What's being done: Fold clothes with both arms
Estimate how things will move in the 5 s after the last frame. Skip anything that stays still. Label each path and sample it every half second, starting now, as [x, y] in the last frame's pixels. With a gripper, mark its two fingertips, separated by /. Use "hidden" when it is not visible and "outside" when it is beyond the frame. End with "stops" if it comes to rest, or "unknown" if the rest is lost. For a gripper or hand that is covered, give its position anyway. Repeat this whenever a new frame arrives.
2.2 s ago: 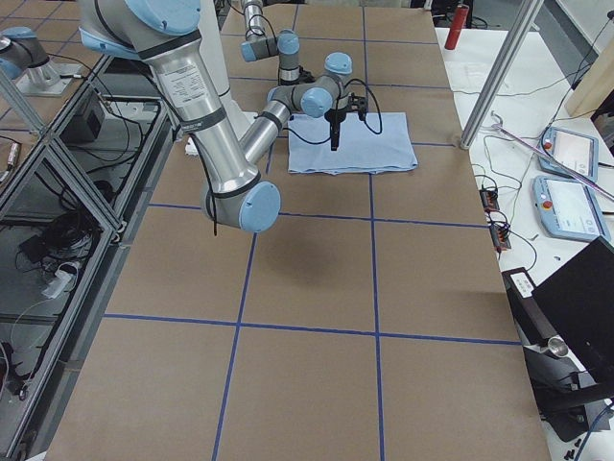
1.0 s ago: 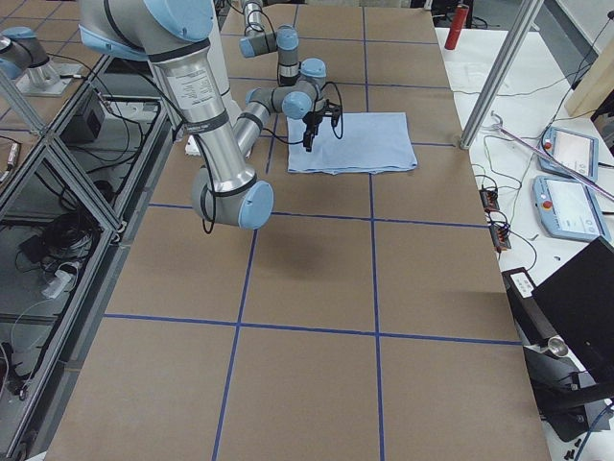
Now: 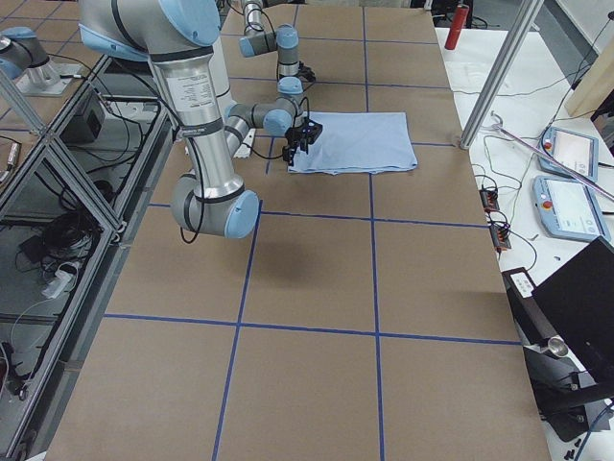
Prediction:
light blue cloth: [350, 143] [350, 143] [350, 143] [350, 143] [350, 144] [349, 144] [349, 145] [347, 144] [342, 140] [340, 138] [338, 136]
robot's left gripper: [291, 117]/[291, 117] [291, 117]/[291, 117] [291, 117]/[291, 118] [291, 117]/[291, 118] [291, 117]/[291, 117] [291, 117]/[291, 117] [291, 117]/[291, 117] [290, 116]/[290, 116] [277, 105]/[278, 105] [268, 98]/[268, 99] [289, 94]/[289, 94]
robot's right gripper: [302, 152]/[292, 166] [298, 158]/[287, 172] [295, 159]/[284, 172] [294, 159]/[284, 172] [293, 160]/[285, 171] [292, 163]/[287, 169] [291, 165]/[291, 165] [294, 157]/[294, 157] [286, 144]/[286, 145] [272, 136]/[271, 136] [294, 133]/[294, 134]

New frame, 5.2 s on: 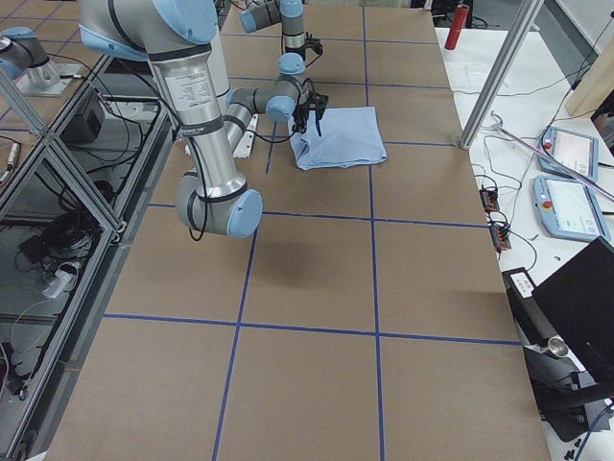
light blue cloth: [337, 135] [342, 135] [349, 134] [353, 135] stops
robot's left gripper: [300, 93]/[300, 93] [328, 96]/[328, 96] [340, 98]/[340, 98] [364, 99]/[365, 99] [378, 87]/[386, 93] [376, 76]/[384, 84] [380, 47]/[383, 56] [375, 14]/[372, 24] [361, 1]/[355, 10] [355, 1]/[350, 11] outside/[337, 3]
robot's right gripper: [305, 133]/[305, 133] [337, 135]/[336, 135] [355, 133]/[355, 133] [376, 136]/[376, 136] [400, 137]/[394, 149] [410, 140]/[403, 158] [413, 182]/[413, 202] [397, 246]/[404, 273] [367, 285]/[371, 318] [345, 282]/[346, 315] [334, 277]/[331, 310]

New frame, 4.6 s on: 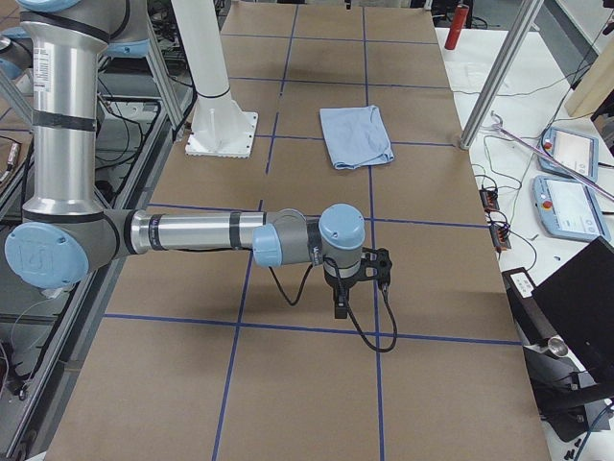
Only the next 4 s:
robot's left gripper: [352, 1]/[347, 10] outside/[336, 1] stops
robot's right gripper: [342, 279]/[342, 312] [332, 278]/[329, 311] [328, 284]/[324, 317] stops

